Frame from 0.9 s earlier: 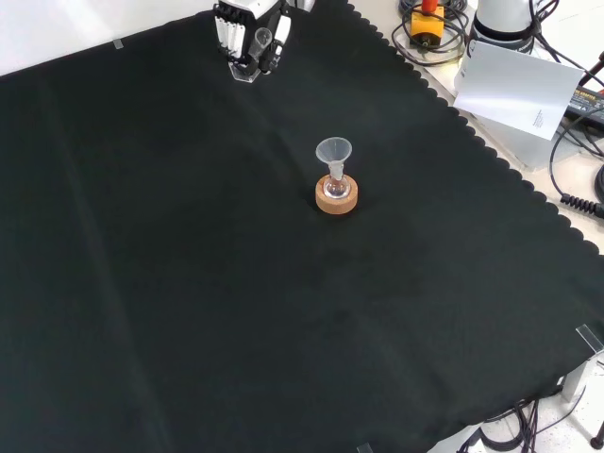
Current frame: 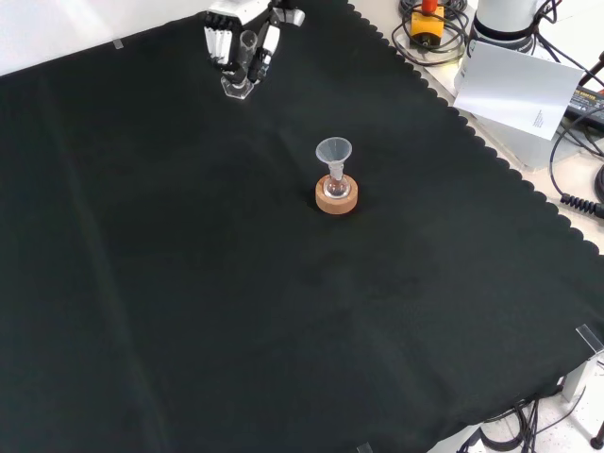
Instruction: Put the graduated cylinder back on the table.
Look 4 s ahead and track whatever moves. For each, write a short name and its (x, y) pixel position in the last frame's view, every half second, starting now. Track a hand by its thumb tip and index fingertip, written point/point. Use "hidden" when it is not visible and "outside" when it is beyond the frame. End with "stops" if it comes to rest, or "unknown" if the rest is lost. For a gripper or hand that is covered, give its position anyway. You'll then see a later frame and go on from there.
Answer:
clear graduated cylinder: (242, 66) (222, 88) (203, 111) (183, 133) (186, 139) (186, 142) (184, 142) stops
five-fingered robot hand: (257, 78)/(231, 76) (236, 101)/(212, 100) (215, 124)/(193, 125) (194, 146)/(174, 149) (198, 154)/(177, 157) (199, 152)/(173, 158) (198, 135)/(161, 139) (196, 112)/(147, 111) (195, 89)/(133, 82)

